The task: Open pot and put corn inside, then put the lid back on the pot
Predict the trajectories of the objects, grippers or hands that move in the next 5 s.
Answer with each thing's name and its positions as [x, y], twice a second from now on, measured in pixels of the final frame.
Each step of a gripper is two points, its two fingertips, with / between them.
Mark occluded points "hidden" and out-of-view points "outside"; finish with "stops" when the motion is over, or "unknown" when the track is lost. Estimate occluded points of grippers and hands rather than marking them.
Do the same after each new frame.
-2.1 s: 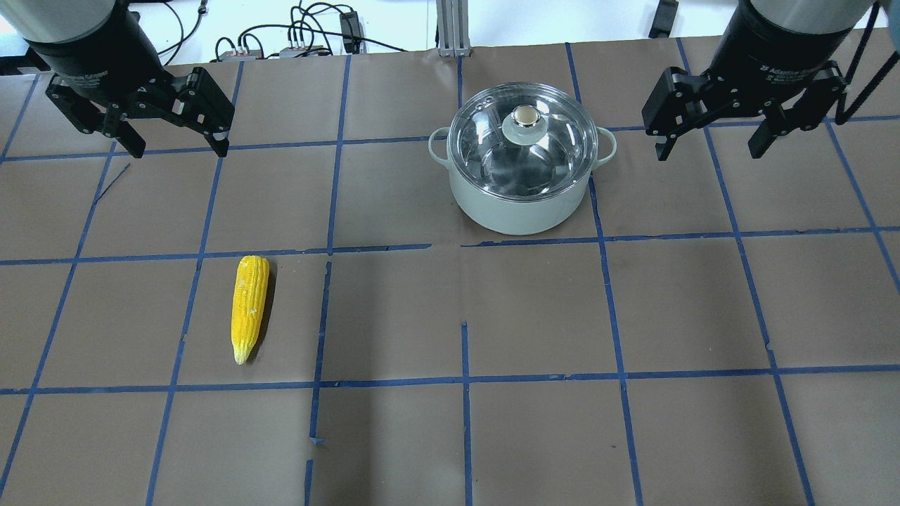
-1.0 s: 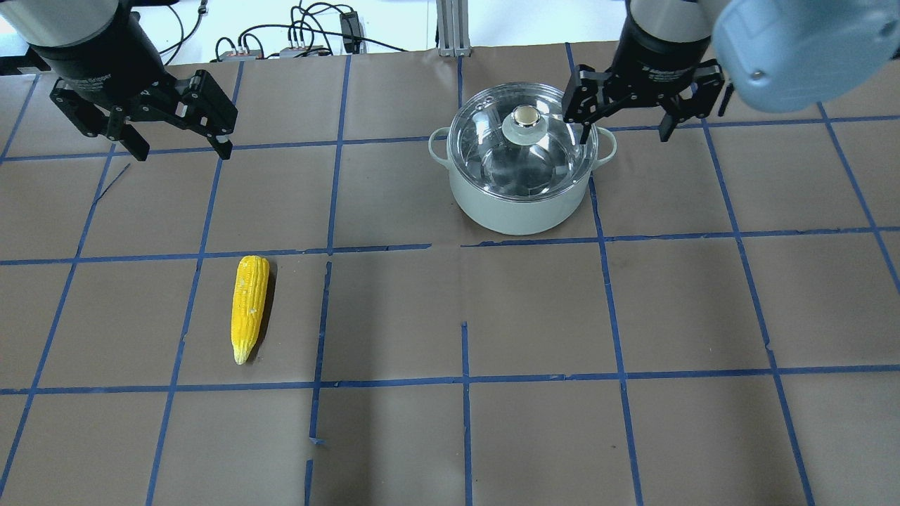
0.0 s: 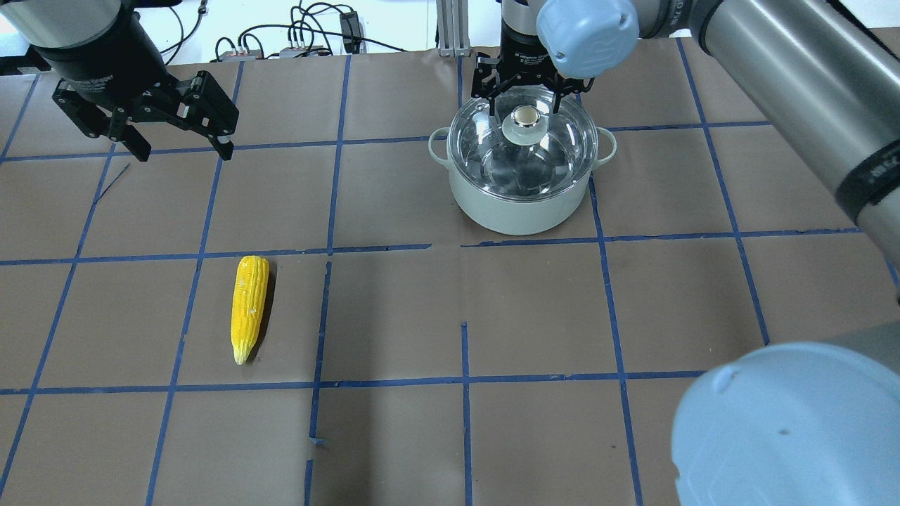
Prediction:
glass pot lid: [523, 141] [523, 141] [523, 141] [523, 141] [523, 139] [524, 133] [539, 115] [611, 114] [650, 136] [673, 153] [700, 185]
robot's left gripper: [151, 155]/[227, 154] [151, 156]/[227, 154] [152, 156]/[228, 154] [153, 156]/[229, 155] [151, 157]/[228, 156] [157, 172]/[231, 172] [182, 224]/[245, 225] [200, 264]/[255, 265] [219, 279]/[269, 283] [227, 277]/[274, 282] [229, 281]/[272, 285]
robot's right gripper: [495, 113]/[552, 111] [497, 120]/[552, 117] [499, 121]/[551, 118] [507, 124]/[545, 121] [510, 124]/[541, 121] [507, 118]/[537, 116] [525, 93]/[558, 90] [592, 80]/[635, 75] [630, 99]/[678, 94] [651, 109]/[704, 103] [680, 148]/[731, 145]

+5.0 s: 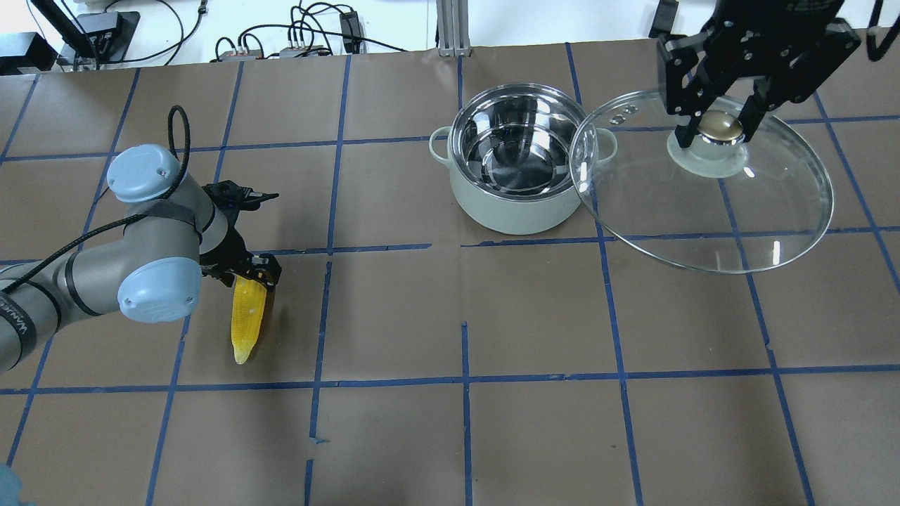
glass pot lid: [702, 181] [683, 220] [682, 225] [683, 220] [679, 213] [677, 211] [678, 211] [679, 212] [675, 207] [663, 194] [613, 158]
yellow corn cob: [249, 308] [246, 308] [255, 294] [300, 236] [382, 169] [445, 138] [469, 141] [493, 144] [513, 148] [524, 154] [525, 155]
robot's left gripper: [229, 280]/[272, 285] [240, 286]/[262, 288] [246, 273]/[260, 273] [291, 207]/[306, 205] [373, 130]/[388, 129] [457, 96]/[468, 94] [482, 93]/[494, 92] [483, 109]/[504, 108] [460, 96]/[511, 94] [384, 75]/[441, 74] [256, 116]/[322, 113]
robot's right gripper: [681, 142]/[732, 138] [666, 195]/[711, 193] [665, 198]/[709, 196] [668, 193]/[713, 191] [663, 187]/[707, 184] [661, 185]/[706, 182] [662, 186]/[706, 184] [663, 187]/[707, 184] [664, 187]/[708, 184] [649, 171]/[692, 168] [598, 145]/[636, 142]

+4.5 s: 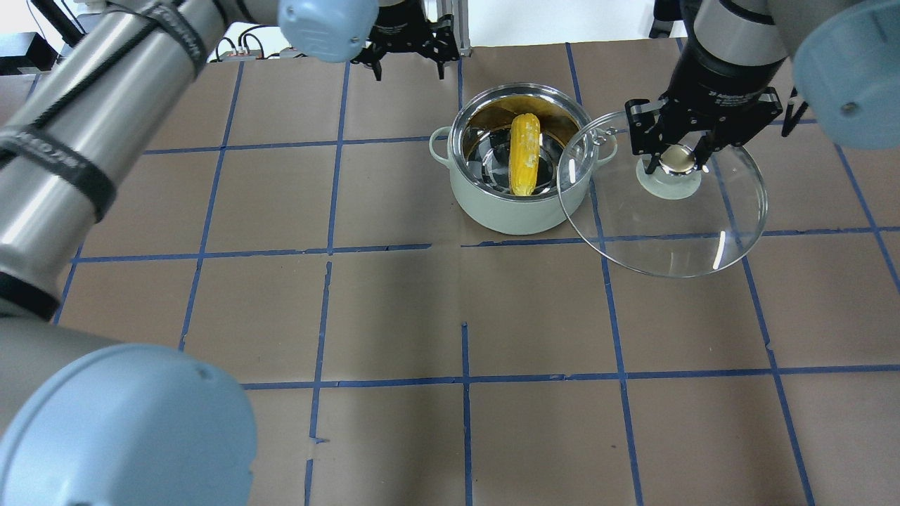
glass pot lid: [662, 193] [609, 155] [561, 126] [534, 121] [522, 125] [522, 129] [522, 134] stops
robot's left gripper: [376, 75]/[433, 74] [248, 122]/[315, 118] [177, 174]/[254, 168] [176, 155]/[254, 149] [169, 175]/[247, 171] [164, 172]/[243, 167] [166, 176]/[244, 171] stops
robot's right gripper: [647, 169]/[689, 166] [593, 143]/[631, 140] [547, 101]/[581, 96] [515, 103]/[546, 98] [507, 106]/[537, 101] [508, 113]/[537, 107] [508, 115]/[538, 110] [509, 123]/[539, 118] [510, 126]/[539, 121] [507, 109]/[554, 101] [561, 73]/[628, 65]

